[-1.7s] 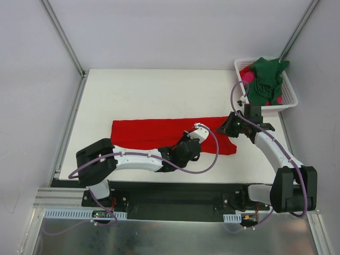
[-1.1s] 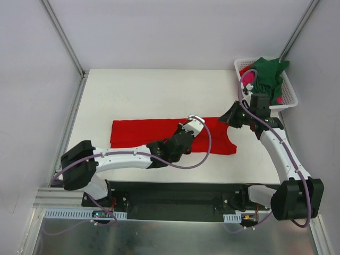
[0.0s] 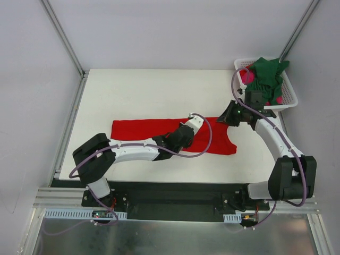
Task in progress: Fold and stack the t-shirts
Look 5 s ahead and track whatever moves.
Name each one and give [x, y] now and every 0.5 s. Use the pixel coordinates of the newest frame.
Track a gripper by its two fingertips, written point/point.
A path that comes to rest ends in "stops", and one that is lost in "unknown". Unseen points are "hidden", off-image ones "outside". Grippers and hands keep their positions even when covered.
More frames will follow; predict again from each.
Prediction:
robot's left gripper: [186, 133]/[186, 133] [183, 123]/[183, 123] [184, 123]/[184, 123] [182, 122]/[182, 122] [176, 112]/[186, 118] [166, 107]/[175, 112] [160, 116]/[160, 116] stops
robot's right gripper: [217, 121]/[217, 121] [215, 118]/[215, 118] [216, 119]/[216, 119] [215, 121]/[216, 121] [213, 113]/[221, 118] [217, 120]/[217, 120] [211, 130]/[211, 130] [212, 131]/[212, 131] [210, 129]/[210, 129] [206, 125]/[206, 125] [206, 122]/[206, 122]

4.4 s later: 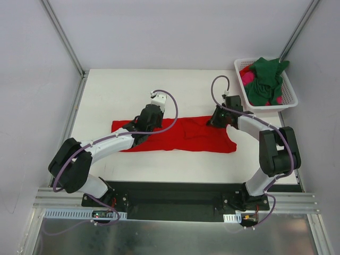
robot's right gripper: [207, 124]/[207, 124] [205, 123]/[205, 123] [214, 119]/[214, 119] [213, 126]/[213, 126] [212, 129]/[212, 129] [210, 130]/[210, 130] [210, 128]/[210, 128] [209, 124]/[209, 124] [209, 122]/[209, 122] [207, 122]/[210, 122] [207, 122]/[207, 122]

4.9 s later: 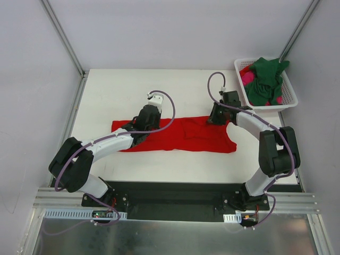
robot's right gripper: [207, 122]/[208, 122] [206, 125]/[206, 125] [204, 119]/[204, 119] [205, 112]/[205, 112] [210, 107]/[216, 109] [210, 124]/[214, 125] [207, 126]/[211, 127] [205, 121]/[209, 123] [205, 123]/[208, 124] [206, 122]/[206, 122] [206, 113]/[206, 113]

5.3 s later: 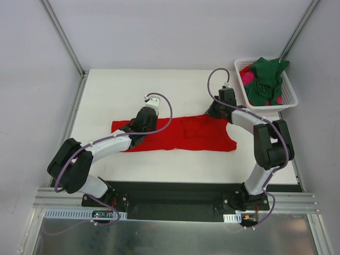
robot's left gripper: [153, 120]/[153, 120] [153, 120]/[153, 120] [169, 129]/[171, 130] [180, 136]/[183, 138] [184, 132]/[187, 134] [186, 134]/[189, 135] [187, 134]/[190, 135] [188, 135]/[191, 136] [188, 135]/[191, 137] [189, 136]/[189, 136] [185, 139]/[185, 139]
robot's right gripper: [206, 113]/[206, 113] [209, 108]/[216, 112] [213, 123]/[221, 125] [214, 131]/[222, 133] [214, 133]/[221, 135] [213, 128]/[221, 130] [212, 129]/[220, 131] [211, 128]/[219, 130] [212, 129]/[216, 130] [214, 130]/[214, 130] [217, 132]/[217, 132]

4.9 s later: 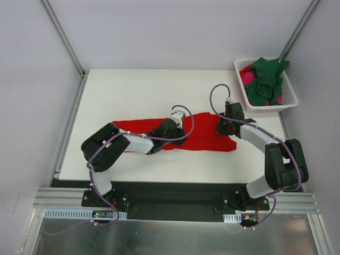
red t-shirt: [175, 134] [174, 135] [174, 136] [174, 136] [174, 136] [171, 133] [168, 126] [165, 122] [163, 120] stops
robot's left gripper: [187, 137]/[187, 137] [183, 140]/[183, 140] [181, 139]/[184, 141] [173, 128]/[175, 129] [159, 129]/[161, 130] [153, 127]/[155, 127] [148, 126]/[150, 126] [146, 127]/[147, 127] [143, 127]/[145, 127] [142, 127]/[143, 127] [138, 130]/[139, 130]
robot's right gripper: [216, 131]/[216, 131] [220, 134]/[220, 134] [221, 132]/[229, 134] [215, 133]/[215, 133] [201, 138]/[201, 138] [195, 131]/[195, 131] [195, 118]/[195, 118] [194, 110]/[194, 110] [187, 105]/[187, 105] [184, 97]/[184, 97] [194, 97]/[194, 97]

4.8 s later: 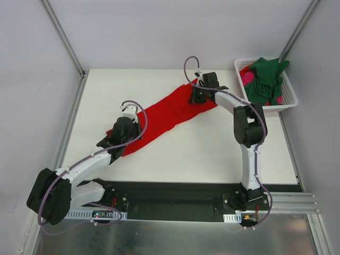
red t-shirt: [162, 117] [162, 117] [163, 117] [165, 117] [178, 125] [187, 136] stops
robot's left gripper: [139, 127]/[141, 128] [138, 126]/[139, 126] [141, 127]/[141, 127] [143, 128]/[144, 128] [166, 142]/[166, 142] [185, 161]/[185, 161] [173, 127]/[173, 127] [185, 118]/[185, 118] [201, 97]/[201, 97] [195, 106]/[195, 106] [192, 112]/[192, 112]
robot's right gripper: [189, 102]/[189, 102] [196, 101]/[196, 101] [204, 114]/[205, 113] [210, 120]/[211, 120] [211, 121]/[212, 121] [212, 124]/[213, 124] [212, 125]/[213, 125] [219, 129]/[220, 129] [228, 137]/[229, 137] stops

